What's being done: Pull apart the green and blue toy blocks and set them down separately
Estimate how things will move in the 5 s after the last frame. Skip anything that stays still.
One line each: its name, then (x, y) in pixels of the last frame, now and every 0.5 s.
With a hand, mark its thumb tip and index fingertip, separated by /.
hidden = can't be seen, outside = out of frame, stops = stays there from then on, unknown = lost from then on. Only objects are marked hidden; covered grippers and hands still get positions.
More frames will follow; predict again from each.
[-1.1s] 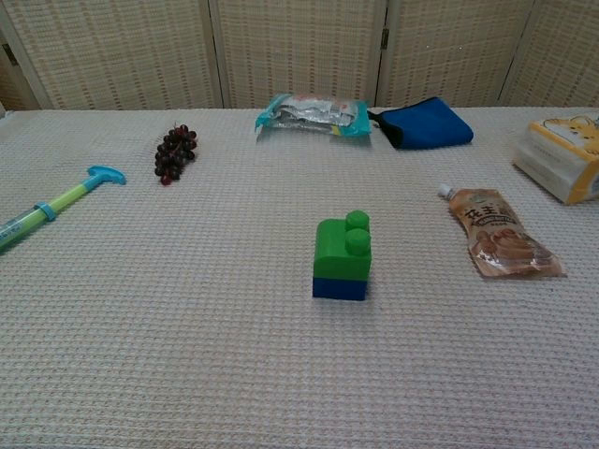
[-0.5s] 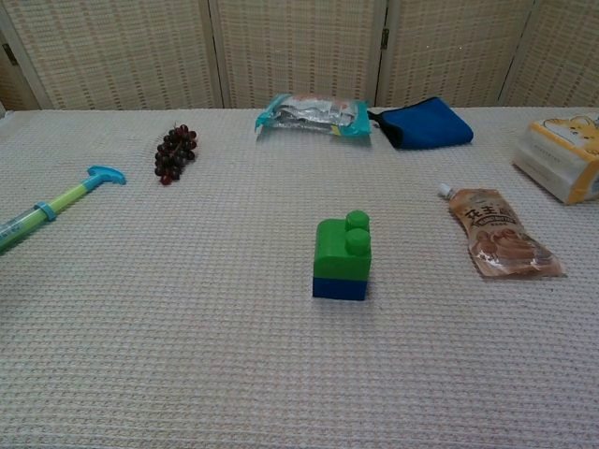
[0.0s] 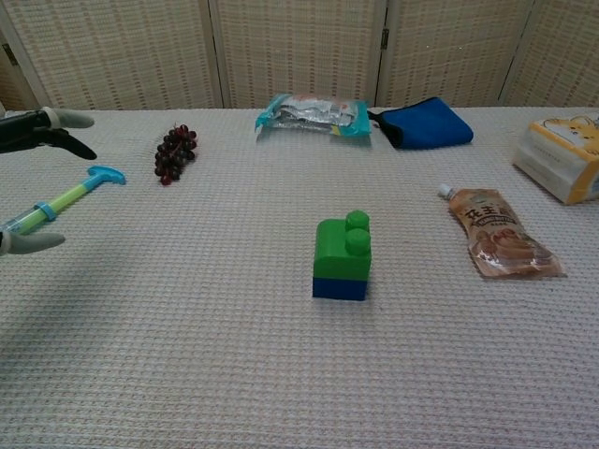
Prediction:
green toy block: (343, 247) (343, 247) (343, 247) (343, 247) (343, 247) (344, 243) (335, 233) (300, 199) (273, 163) (268, 140) (271, 142)
blue toy block: (340, 274) (340, 274) (340, 274) (340, 274) (340, 274) (341, 271) (335, 260) (302, 229) (278, 195) (274, 173) (276, 175)
left robot hand: (65, 239)/(94, 122) (183, 242)/(194, 153) (259, 258)/(262, 168) (313, 266)/(310, 181) (333, 265)/(328, 186) (348, 254)/(339, 191) (339, 245)/(328, 209) (302, 211)/(287, 186) (274, 172)/(258, 148) (268, 149)/(251, 127) (270, 150)/(253, 129)
right robot hand: outside outside outside outside outside outside outside outside (558, 217)/(495, 154) (425, 217)/(381, 159) (366, 192)/(329, 140)

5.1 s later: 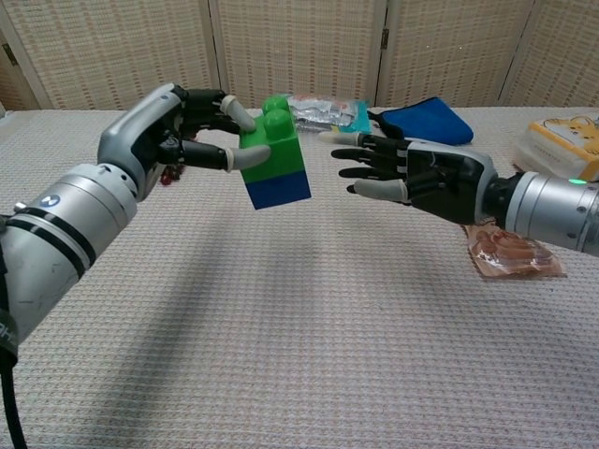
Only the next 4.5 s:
green toy block: (271, 142) (283, 144) (285, 145) (285, 143) (276, 133) (226, 159) (183, 214) (177, 239) stops
blue toy block: (277, 176) (288, 179) (290, 180) (292, 183) (306, 196) (360, 209) (425, 224) (434, 234) (408, 233) (374, 229)
left robot hand: (271, 150)/(254, 129) (282, 152)/(265, 131) (284, 152)/(267, 131) (284, 148)/(267, 128) (273, 138)/(256, 117) (223, 167)/(210, 144) (181, 224)/(172, 199) (174, 247)/(169, 187) (132, 250)/(144, 158) (60, 251)/(98, 148)
right robot hand: (354, 187)/(318, 137) (323, 194)/(298, 145) (314, 196)/(299, 154) (310, 199)/(302, 162) (325, 214)/(314, 173) (381, 227)/(360, 176) (448, 240)/(418, 189) (472, 241)/(426, 180) (518, 223)/(457, 147) (592, 201)/(520, 109)

